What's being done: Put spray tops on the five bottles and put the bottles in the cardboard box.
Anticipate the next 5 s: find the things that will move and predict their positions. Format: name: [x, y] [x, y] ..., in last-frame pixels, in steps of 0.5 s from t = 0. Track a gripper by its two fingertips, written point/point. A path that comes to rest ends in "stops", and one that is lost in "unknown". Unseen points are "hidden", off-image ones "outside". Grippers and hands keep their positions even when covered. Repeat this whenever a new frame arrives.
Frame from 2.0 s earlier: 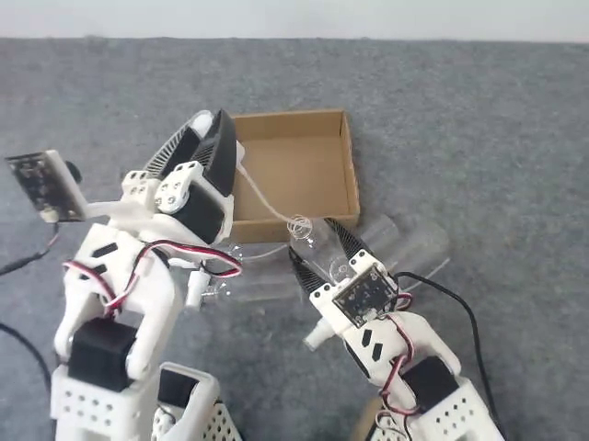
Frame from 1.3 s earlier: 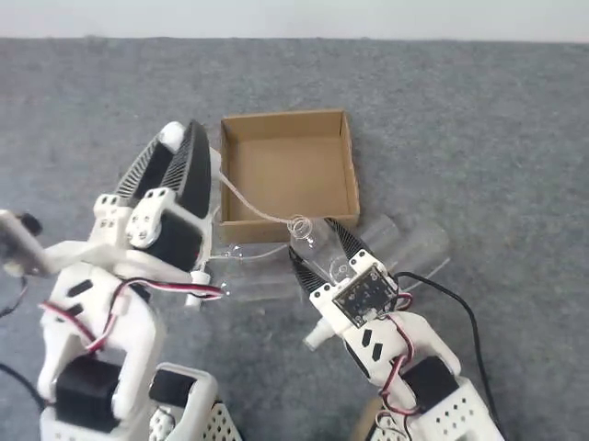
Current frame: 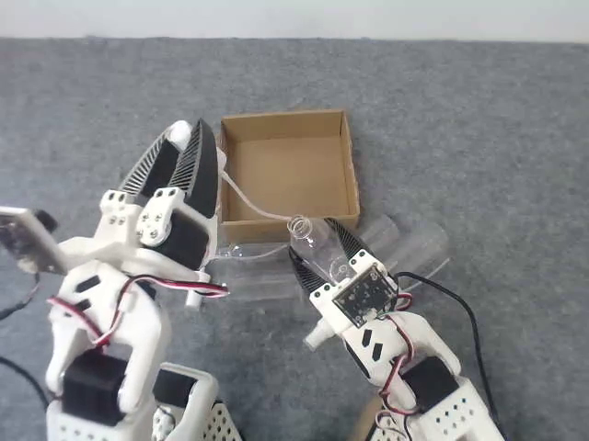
white spray top with tube: [214, 165] [228, 171] [225, 171] [238, 172] [253, 178] [253, 182] [259, 189] [270, 199] [270, 230] [288, 219] [288, 218]
clear plastic bottle: [321, 249] [321, 249] [321, 249] [317, 251] [314, 253] [303, 257] [295, 260] [295, 260] [303, 255] [315, 247] [315, 247]
left gripper: [174, 126]/[201, 118] [192, 130]/[219, 125] [186, 130]/[214, 124] [203, 134]/[228, 130] [222, 141]/[247, 137] [226, 143]/[251, 140] [238, 149]/[264, 147] [259, 157]/[286, 159] [264, 169]/[306, 179] [255, 172]/[306, 185] [203, 155]/[259, 161]
right gripper: [288, 245]/[326, 218] [288, 245]/[326, 218] [288, 245]/[326, 218] [284, 249]/[321, 220] [282, 251]/[318, 221] [269, 257]/[304, 225] [260, 262]/[294, 228] [260, 262]/[294, 228] [269, 257]/[304, 220] [281, 243]/[318, 213] [281, 242]/[318, 212]

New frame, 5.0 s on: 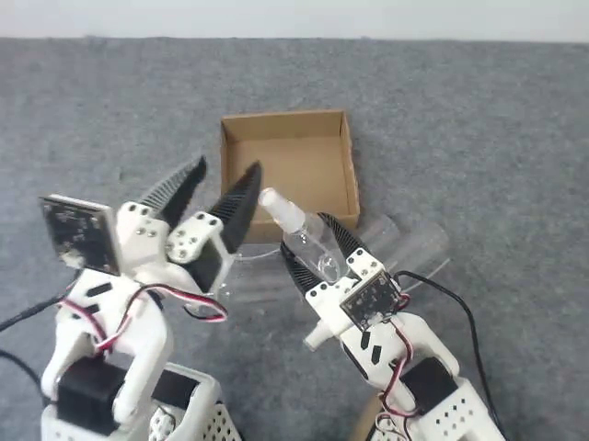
white spray top with tube: [288, 218] [288, 218] [288, 217] [305, 224] [314, 236] [309, 238] [309, 238] [325, 229] [326, 198] [287, 125] [289, 105]
clear plastic bottle: [315, 247] [315, 247] [316, 247] [321, 248] [324, 252] [321, 253] [323, 251] [338, 243] [337, 215] [299, 148] [299, 130]
left gripper: [203, 155]/[259, 161] [169, 153]/[221, 152] [205, 177]/[249, 175] [247, 192]/[288, 201] [259, 197]/[301, 209] [221, 192]/[264, 198] [152, 187]/[196, 180] [154, 214]/[193, 206] [145, 212]/[184, 203] stops
right gripper: [281, 242]/[318, 212] [281, 242]/[318, 212] [281, 242]/[318, 212] [283, 239]/[322, 211] [282, 240]/[321, 212] [281, 243]/[318, 215] [286, 245]/[322, 217] [303, 238]/[342, 211] [297, 206]/[343, 177] [266, 143]/[310, 116] [271, 123]/[312, 101]

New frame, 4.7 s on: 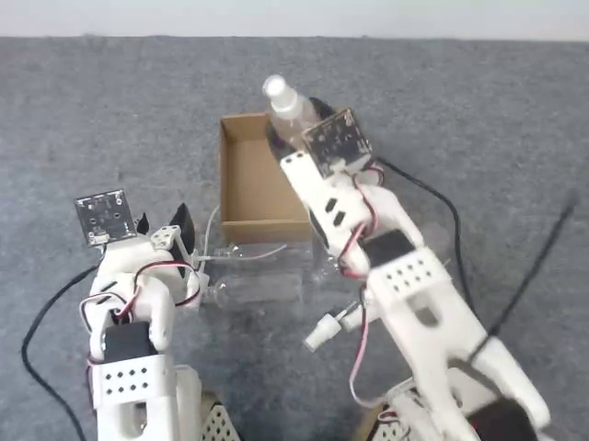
white spray top with tube: [287, 104] [289, 106] [299, 104] [320, 96] [333, 94] stops
clear plastic bottle: [298, 129] [300, 131] [307, 131] [323, 129] [331, 129] stops
right gripper: [268, 122]/[310, 97] [273, 124]/[312, 103] [283, 121]/[321, 106] [300, 113]/[339, 104] [310, 112]/[351, 105] [312, 108]/[355, 102] [315, 108]/[359, 102] [326, 123]/[371, 116] [344, 174]/[391, 164] [361, 232]/[408, 218] [372, 273]/[411, 247]

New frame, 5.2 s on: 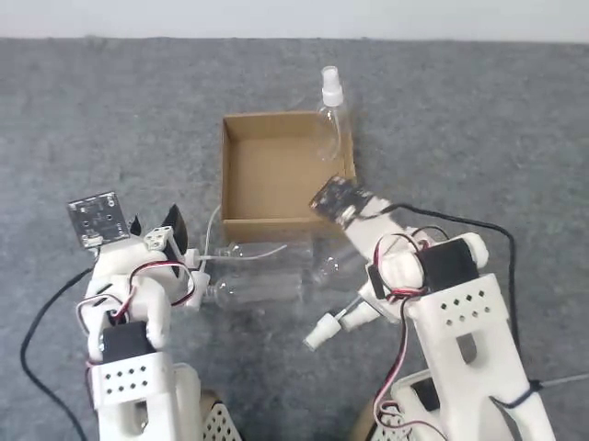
clear plastic bottle: hidden hidden hidden [426, 256] [450, 262] [473, 268] [474, 270] [478, 273] [473, 278] [458, 289] [446, 286]
white spray top with tube: [375, 307] [375, 307] [375, 307] [375, 307] [377, 310] [379, 312] [379, 311] [379, 312] [378, 317] stops
right gripper: [376, 285]/[410, 253] [387, 284]/[414, 247] [397, 282]/[419, 242] [408, 281]/[423, 237] [429, 284]/[451, 244] [451, 288]/[479, 251] [451, 290]/[478, 252] [451, 295]/[478, 255] [438, 294]/[474, 257] [414, 284]/[465, 257] [416, 289]/[456, 255]

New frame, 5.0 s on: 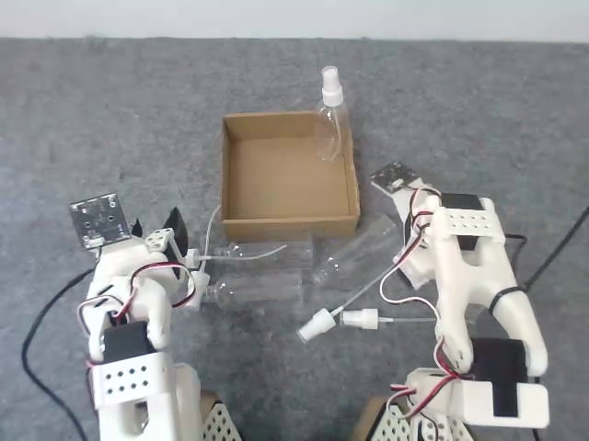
clear plastic bottle: [446, 286] [446, 286] [449, 287] [452, 289] [456, 284] [461, 277] [435, 258] [402, 253] [408, 254] [436, 246] [473, 242]
left gripper: [138, 218]/[176, 207] [138, 218]/[176, 207] [138, 218]/[176, 207] [138, 218]/[176, 207] [138, 218]/[176, 207] [138, 218]/[176, 207] [138, 218]/[176, 207] [138, 218]/[176, 207] [136, 215]/[175, 204] [207, 208]/[251, 214] [306, 278]/[336, 304]
right gripper: [416, 289]/[456, 255] [418, 289]/[456, 255] [419, 289]/[456, 258] [418, 291]/[457, 261] [418, 287]/[460, 256] [419, 281]/[463, 249] [403, 261]/[446, 236] [376, 244]/[422, 231] [381, 233]/[429, 228] [413, 216]/[462, 220] [455, 204]/[502, 222]

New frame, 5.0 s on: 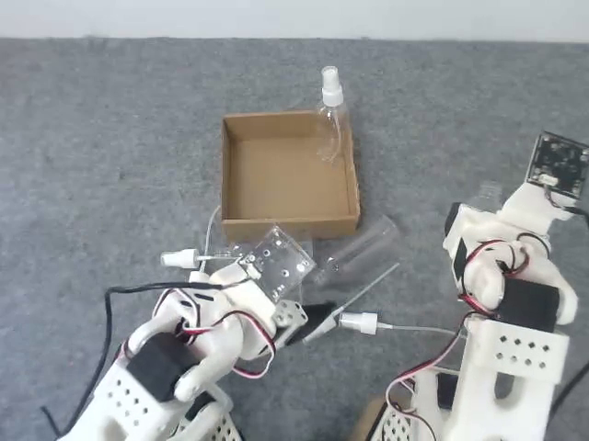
clear plastic bottle: [473, 242] [480, 243] [481, 242] [482, 242] [482, 242] [482, 243] [470, 243] [457, 242] stops
white spray top with tube: [332, 314] [332, 314] [332, 314] hidden hidden [286, 243] [226, 219] [162, 195] [140, 198] hidden [126, 226]
left gripper: [306, 278]/[336, 304] [304, 310]/[332, 338] [304, 308]/[329, 335] [311, 312]/[326, 330] [296, 296]/[310, 310] [272, 259]/[288, 271] [214, 231]/[232, 235] [156, 212]/[176, 209] [135, 216]/[156, 211] [131, 224]/[149, 214] [117, 233]/[136, 219]
right gripper: [455, 204]/[502, 222] [466, 205]/[510, 227] [468, 204]/[512, 227] [469, 204]/[513, 227] [469, 204]/[513, 227] [469, 205]/[513, 228] [454, 206]/[499, 225] [438, 206]/[485, 220] [433, 204]/[481, 218] stops

